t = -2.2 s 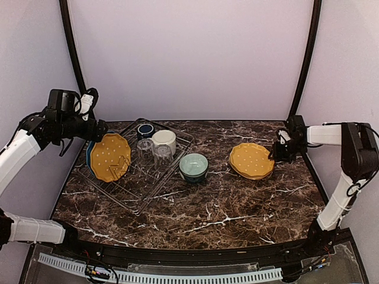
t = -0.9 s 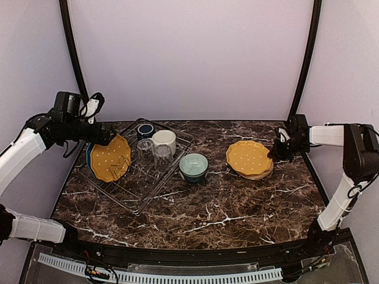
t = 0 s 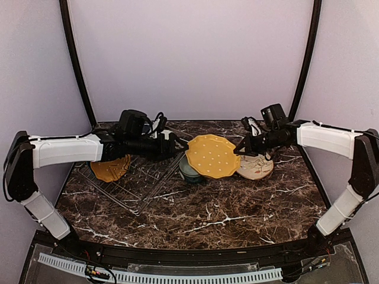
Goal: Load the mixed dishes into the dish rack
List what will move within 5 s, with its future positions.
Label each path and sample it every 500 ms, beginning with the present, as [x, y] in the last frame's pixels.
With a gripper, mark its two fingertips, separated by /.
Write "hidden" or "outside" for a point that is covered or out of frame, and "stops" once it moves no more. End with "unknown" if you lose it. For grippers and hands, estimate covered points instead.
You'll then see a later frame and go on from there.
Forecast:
yellow polka-dot plate: [213, 156] [209, 158] [207, 157] [176, 140] [129, 128] [110, 139] [110, 145] [113, 150] [116, 157] [117, 161] [117, 160]
robot's left gripper: [174, 155]/[188, 148] [190, 163]/[198, 156] [189, 161]/[192, 159] [163, 147]/[167, 146] [106, 120]/[110, 122] [95, 131]/[99, 134] [98, 135]/[103, 138] [99, 138]/[103, 140] [104, 150]/[108, 152] [101, 149]/[110, 154] [93, 131]/[112, 139]
robot's right gripper: [235, 151]/[236, 151] [230, 153]/[231, 153] [229, 152]/[229, 153] [224, 137]/[234, 138] [220, 143]/[231, 144] [220, 143]/[230, 144] [220, 143]/[231, 144] [221, 143]/[231, 144] [224, 144]/[235, 144] [262, 151]/[275, 154] [270, 164]/[279, 169]

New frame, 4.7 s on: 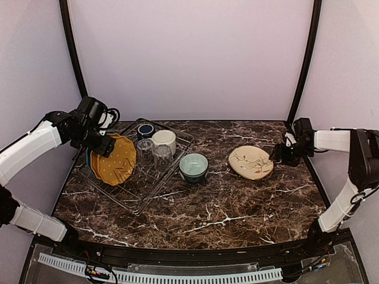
cream plate with bird pattern: [251, 163] [251, 163] [249, 161] [242, 157] [218, 148] [200, 147] [199, 148] [186, 146] [157, 143] [115, 138] [111, 146]
robot's left gripper: [96, 141]/[112, 149] [95, 131]/[114, 139] [100, 130]/[118, 137] [108, 129]/[128, 134] [145, 137]/[162, 137] [170, 150]/[183, 148] [178, 147]/[182, 146] [173, 150]/[174, 150] [131, 130]/[133, 130] [96, 130]/[98, 131] [98, 135]/[100, 137]
robot's right gripper: [269, 158]/[282, 162] [269, 162]/[275, 166] [267, 162]/[268, 163] [267, 150]/[268, 150] [238, 139]/[239, 139] [223, 138]/[223, 139] [222, 139]/[222, 140] [217, 136]/[222, 139] [216, 135]/[224, 138] [215, 138]/[223, 141] [215, 138]/[223, 141]

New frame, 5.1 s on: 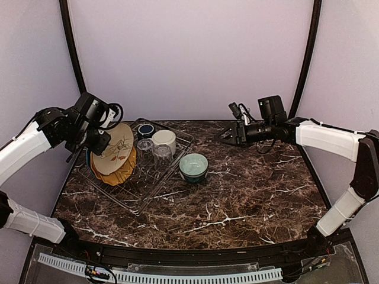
cream plate with bird pattern: [113, 149] [117, 155] [121, 161] stops
pale green bowl: [194, 166] [194, 166] [194, 166] [194, 166] [194, 166] [193, 166] [196, 162] [199, 153] [191, 151] [184, 152] [182, 151]
robot's left gripper: [100, 137]/[102, 138] [106, 144]/[108, 145] [113, 151]/[114, 153] [110, 150]/[117, 155] [102, 137]/[119, 147] [103, 137]/[121, 147] [105, 136]/[123, 147] [121, 135]/[141, 143] [162, 151]/[175, 149] [177, 159]/[186, 152] [178, 158]/[185, 153]
robot's right gripper: [215, 138]/[223, 142] [214, 139]/[222, 142] [214, 140]/[223, 143] [215, 148]/[226, 149] [204, 157]/[216, 156] [203, 163]/[207, 161] [206, 160]/[207, 160] [214, 144]/[215, 144] [197, 146]/[198, 146] [192, 144]/[193, 144] [193, 145]/[194, 145]

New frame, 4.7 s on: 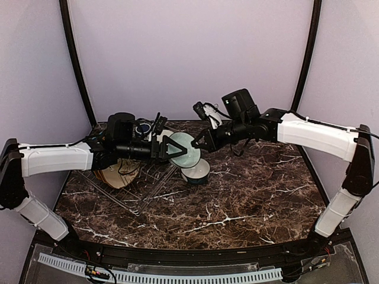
pale green bowl: [183, 150] [181, 151] [167, 147] [140, 139] [139, 145] [141, 157] [142, 162] stops
robot's left gripper: [178, 158]/[186, 152] [178, 158]/[184, 154] [163, 149]/[172, 149] [127, 134]/[140, 145] [130, 140]/[137, 154] [139, 142]/[141, 158] [144, 148]/[143, 163] [144, 149]/[143, 164] [140, 147]/[141, 166] [137, 146]/[140, 168] [135, 147]/[144, 171]
robot's right gripper: [192, 144]/[193, 144] [193, 145]/[194, 145] [188, 147]/[195, 143] [189, 150]/[197, 146] [191, 155]/[199, 151] [195, 162]/[202, 157] [198, 160]/[205, 156] [199, 162]/[207, 157] [199, 161]/[207, 157] [199, 166]/[208, 163] [203, 163]/[212, 160]

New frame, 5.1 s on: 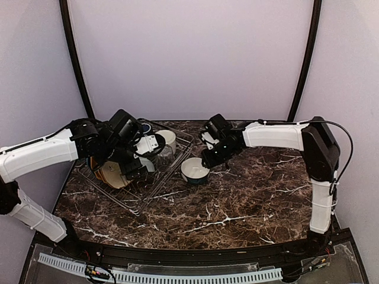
dark teal bowl with white interior: [195, 171] [198, 173] [189, 174] [181, 181] [178, 186] [178, 189] [177, 191] [172, 190] [152, 183] [131, 177] [125, 183]
robot's left gripper: [136, 146]/[145, 171] [134, 142]/[146, 168] [158, 155]/[159, 186] [175, 160]/[166, 193] [176, 168]/[164, 196] [178, 175]/[166, 197] [177, 179]/[167, 199] [174, 180]/[164, 200] [152, 170]/[144, 191] [126, 165]/[121, 186] [124, 171]/[117, 189]
robot's right gripper: [204, 164]/[213, 161] [208, 167]/[210, 167] [194, 171]/[195, 171] [181, 182]/[181, 182] [179, 187]/[180, 187] [179, 189]/[179, 189] [179, 189]/[179, 189] [178, 189]/[180, 190] [178, 183]/[181, 184] [183, 185]/[186, 185] [192, 186]/[193, 187]

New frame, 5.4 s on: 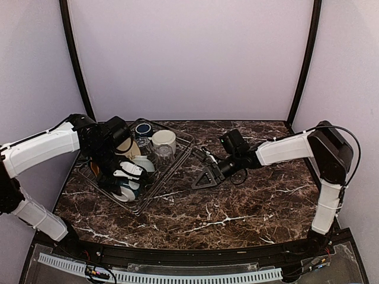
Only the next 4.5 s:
dark teal bowl with white interior: [126, 188] [131, 191] [133, 188] [134, 187] [130, 192] [127, 194] [127, 194] [129, 193] [132, 187] [133, 184]
robot's left gripper: [127, 178]/[120, 194] [131, 181]/[125, 197] [133, 172]/[127, 191] [133, 165]/[127, 189] [135, 152]/[131, 178] [135, 139]/[137, 166] [125, 174]/[123, 199] [127, 173]/[126, 197] [130, 165]/[131, 189] [132, 161]/[133, 185]
robot's right gripper: [193, 187]/[194, 188] [194, 189]/[195, 189] [195, 189]/[195, 190] [195, 187]/[195, 188] [196, 186]/[197, 187] [202, 171]/[204, 172] [200, 175]/[202, 175] [200, 176]/[201, 177] stops

